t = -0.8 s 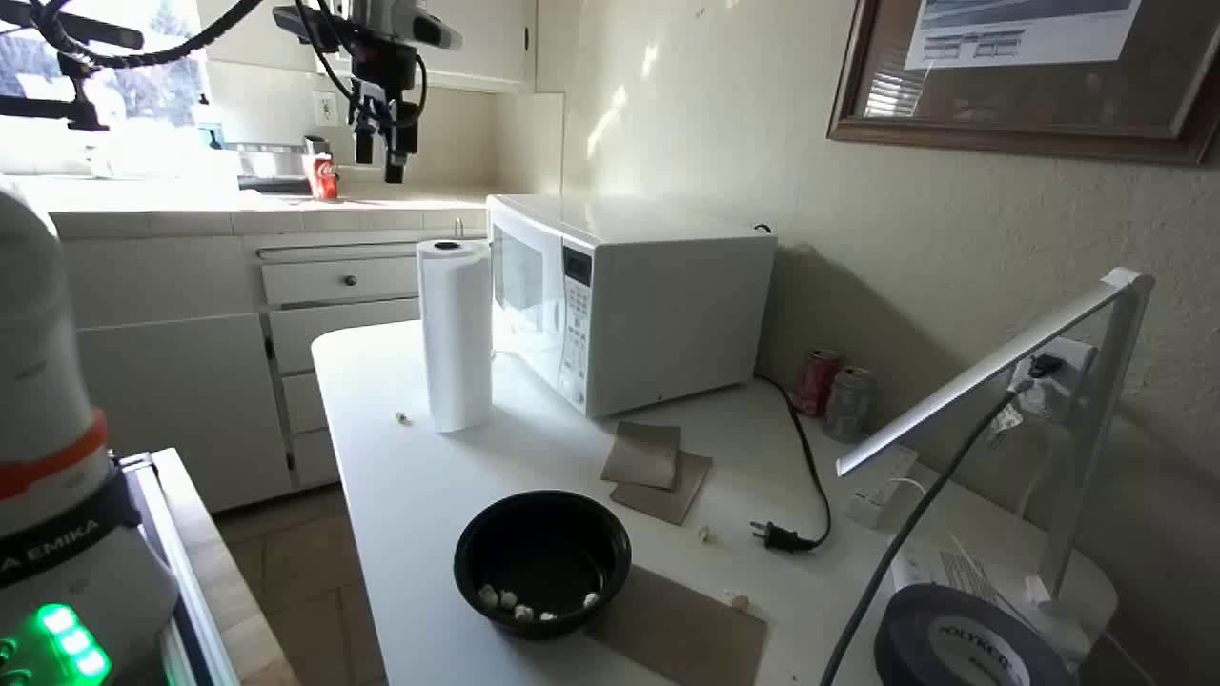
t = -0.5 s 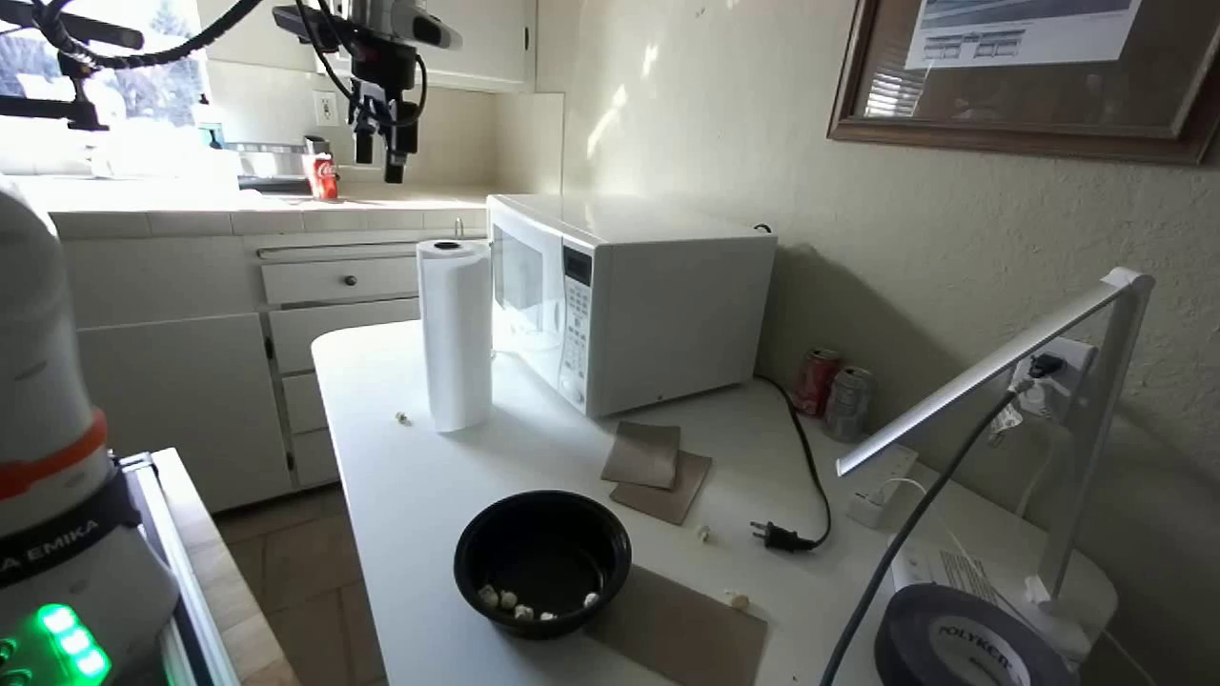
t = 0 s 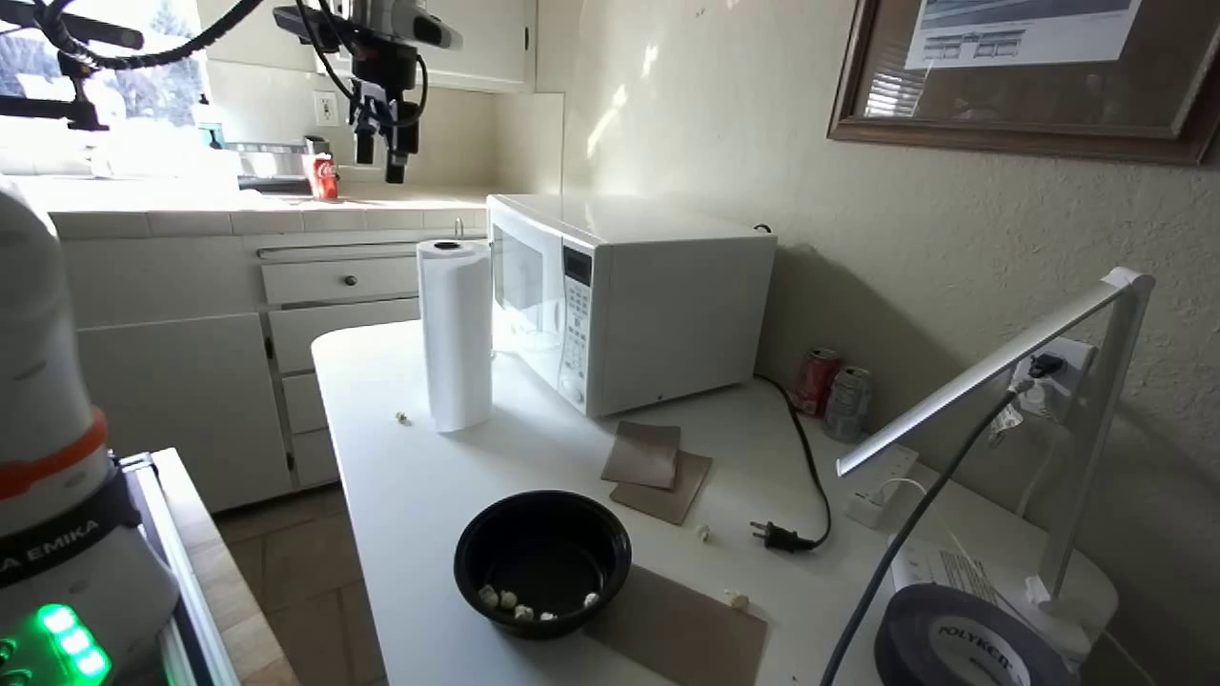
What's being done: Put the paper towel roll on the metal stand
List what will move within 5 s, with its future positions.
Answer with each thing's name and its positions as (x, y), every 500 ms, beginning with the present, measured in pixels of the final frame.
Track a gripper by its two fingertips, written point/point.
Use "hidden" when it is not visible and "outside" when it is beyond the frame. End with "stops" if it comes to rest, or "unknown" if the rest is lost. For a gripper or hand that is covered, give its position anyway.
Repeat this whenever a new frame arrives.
white paper towel roll: (456, 337) (456, 337) (456, 337) (456, 337) (457, 337) (459, 328) (453, 272) (448, 220) (449, 191) (455, 176) (459, 153)
gripper: (396, 184)/(367, 167) (428, 196)/(391, 185) (465, 227)/(425, 215) (485, 255)/(448, 242) (480, 269)/(458, 261) (473, 262)/(467, 260) (462, 204)/(456, 203) (457, 140)/(451, 139) (460, 109)/(453, 108) (462, 107)/(456, 106) (469, 72)/(463, 72)

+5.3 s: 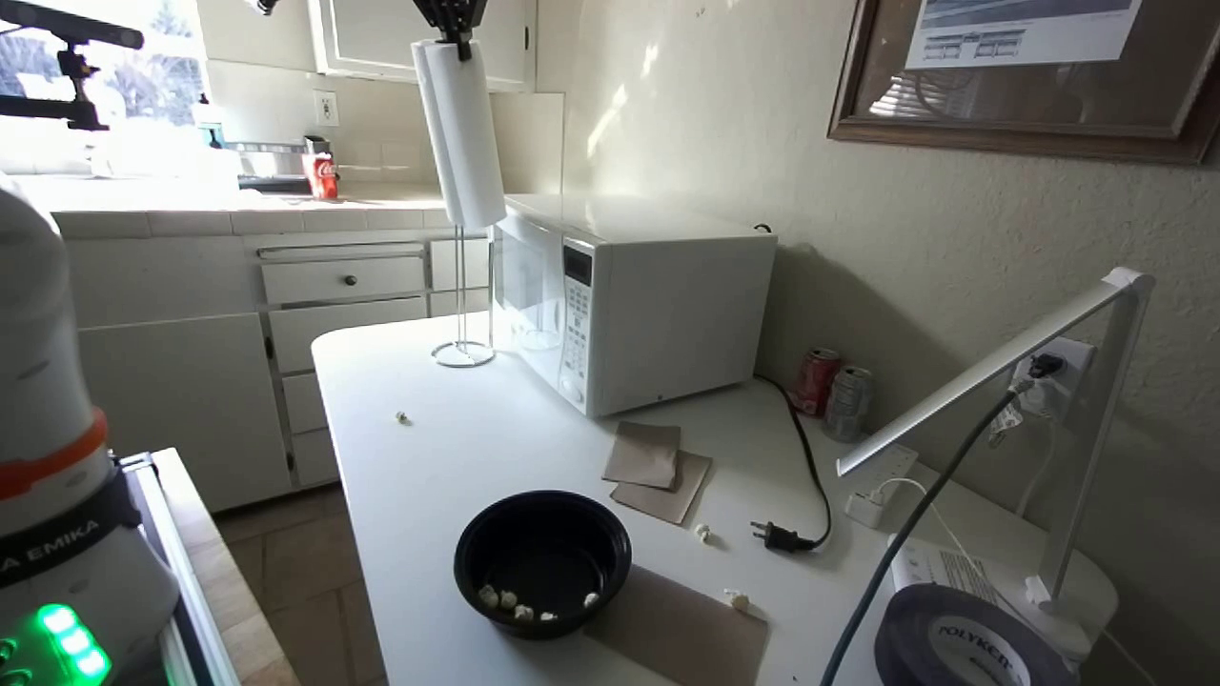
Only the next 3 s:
white paper towel roll: (459, 135) (453, 134) (451, 143) (452, 154) (454, 163) (454, 189) (458, 259)
gripper: (467, 59)/(460, 59) (461, 52)/(454, 51) (461, 71)/(455, 71) (463, 83)/(457, 82) (466, 92)/(460, 92) (465, 102)/(458, 102) (470, 104)/(454, 103)

